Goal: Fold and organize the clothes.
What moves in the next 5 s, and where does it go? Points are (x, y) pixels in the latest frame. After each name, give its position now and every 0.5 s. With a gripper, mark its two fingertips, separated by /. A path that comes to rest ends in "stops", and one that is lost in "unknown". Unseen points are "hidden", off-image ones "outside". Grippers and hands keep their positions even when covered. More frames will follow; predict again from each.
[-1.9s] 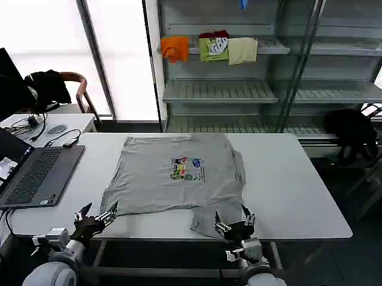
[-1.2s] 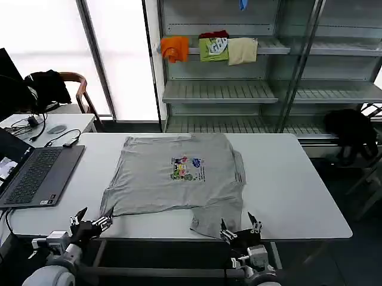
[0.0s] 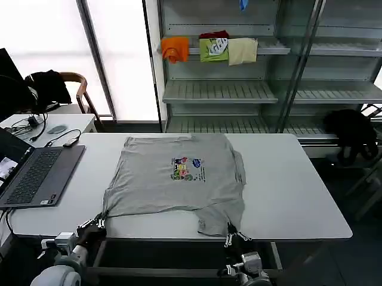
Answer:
gray printed shirt: (181, 177) (181, 173) (180, 167) (180, 163) stops
robot's left gripper: (107, 210)/(107, 210) (104, 192)/(104, 192) (106, 175)/(106, 175) (110, 167)/(110, 167) (102, 167)/(121, 165) (99, 162)/(118, 160) (100, 168)/(120, 166) (104, 176)/(124, 175) (113, 180)/(115, 180) (116, 184)/(116, 184) (116, 185)/(116, 185)
robot's right gripper: (228, 221)/(228, 221) (230, 193)/(230, 193) (225, 167)/(225, 167) (220, 149)/(220, 149) (211, 147)/(229, 143) (215, 139)/(234, 135) (216, 147)/(235, 144) (227, 167)/(246, 164) (237, 173)/(237, 173) (236, 176)/(236, 176) (235, 178)/(235, 178)

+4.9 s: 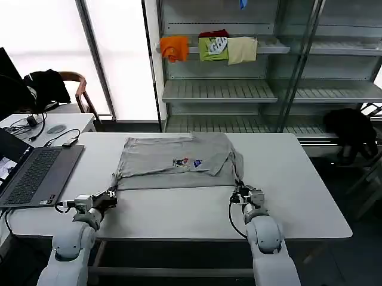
gray printed shirt: (180, 162) (180, 167) (178, 182) (178, 186) (177, 191) (177, 193) stops
robot's left gripper: (116, 185)/(116, 185) (110, 190)/(110, 190) (99, 210)/(99, 210) (81, 219)/(104, 217) (73, 192)/(97, 189) (97, 163)/(117, 164) (106, 158)/(124, 160) (109, 159)/(126, 160) (120, 161)/(121, 161) (125, 162)/(125, 162) (122, 155)/(122, 155)
robot's right gripper: (235, 177)/(235, 177) (238, 187)/(238, 187) (245, 206)/(245, 206) (237, 210)/(260, 207) (230, 175)/(252, 174) (217, 148)/(235, 146) (220, 142)/(236, 140) (215, 149)/(232, 146) (220, 152)/(220, 152) (217, 155)/(217, 155) (214, 150)/(214, 150)

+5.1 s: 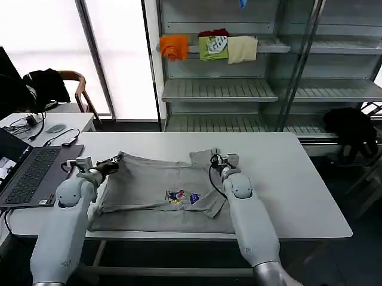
gray printed shirt: (174, 194) (172, 195) (172, 199) (171, 205) (171, 209) stops
robot's left gripper: (121, 153)/(121, 153) (117, 155)/(118, 155) (110, 167)/(110, 167) (107, 180)/(107, 180) (104, 188)/(104, 188) (104, 189)/(104, 189) (107, 191)/(107, 191) (93, 190)/(111, 191) (84, 192)/(105, 191) (89, 198)/(107, 196) (105, 203)/(105, 203)
robot's right gripper: (213, 148)/(213, 148) (209, 151)/(209, 151) (215, 172)/(215, 172) (223, 186)/(223, 186) (225, 200)/(225, 200) (229, 196)/(229, 196) (219, 197)/(241, 195) (230, 199)/(251, 196) (228, 175)/(251, 173) (219, 164)/(243, 161) (218, 165)/(241, 162)

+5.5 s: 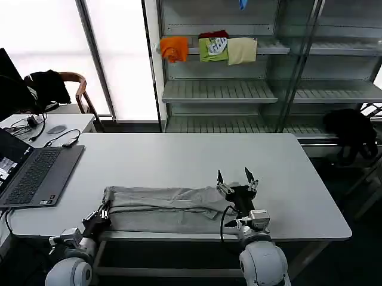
gray printed shirt: (174, 210) (129, 201) (96, 196) (107, 199) (119, 203) (120, 203) stops
robot's left gripper: (109, 201)/(109, 201) (74, 180)/(74, 180) (23, 153)/(23, 153) (87, 162)/(88, 163) (135, 177)/(135, 177) (143, 186)/(163, 195) (156, 196)/(175, 206) (118, 182)/(139, 184) (79, 186)/(100, 184) (82, 194)/(99, 192) (95, 197)/(96, 197)
robot's right gripper: (220, 167)/(243, 165) (220, 171)/(242, 168) (218, 176)/(240, 173) (224, 179)/(246, 177) (229, 180)/(251, 179) (227, 181)/(249, 179) (229, 183)/(251, 181) (231, 183)/(253, 182) (230, 184)/(251, 183) (228, 186)/(250, 185) (232, 186)/(254, 185)

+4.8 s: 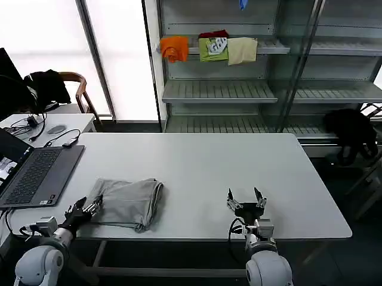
gray printed shirt: (122, 204) (122, 204) (100, 194) (48, 172) (75, 178) (122, 183) (155, 183) (171, 184) stops
robot's left gripper: (94, 196)/(95, 196) (96, 197)/(96, 197) (72, 178)/(73, 178) (30, 142)/(31, 142) (82, 162)/(83, 162) (151, 169)/(154, 170) (189, 165)/(207, 172) (204, 158)/(223, 166) (155, 148)/(175, 152) (104, 140)/(125, 140) (89, 143)/(110, 141)
robot's right gripper: (230, 185)/(252, 184) (232, 185)/(254, 184) (235, 187)/(256, 186) (233, 191)/(254, 189) (238, 195)/(258, 194) (244, 192)/(265, 191) (232, 172)/(253, 170) (218, 165)/(237, 165) (197, 168)/(214, 170) (200, 164)/(218, 164) (198, 170)/(217, 169)

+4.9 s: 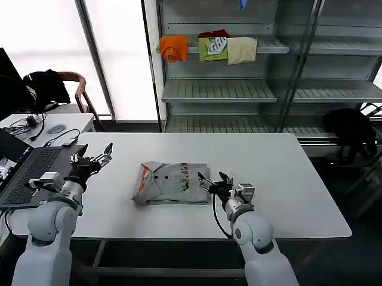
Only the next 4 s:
gray printed shirt: (171, 184) (171, 184) (175, 184) (181, 184) (189, 184) (198, 185) stops
robot's left gripper: (89, 143)/(110, 141) (86, 143)/(106, 142) (82, 144)/(103, 143) (81, 146)/(102, 145) (82, 149)/(103, 148) (94, 153)/(114, 152) (100, 158)/(120, 157) (97, 162)/(117, 161) (97, 166)/(117, 164)
robot's right gripper: (198, 169)/(217, 168) (196, 175)/(210, 174) (199, 179)/(199, 179) (212, 172)/(212, 172) (215, 177)/(233, 174) (227, 170)/(247, 166) (252, 166)/(274, 161) (264, 170)/(287, 165) (264, 171)/(286, 166)

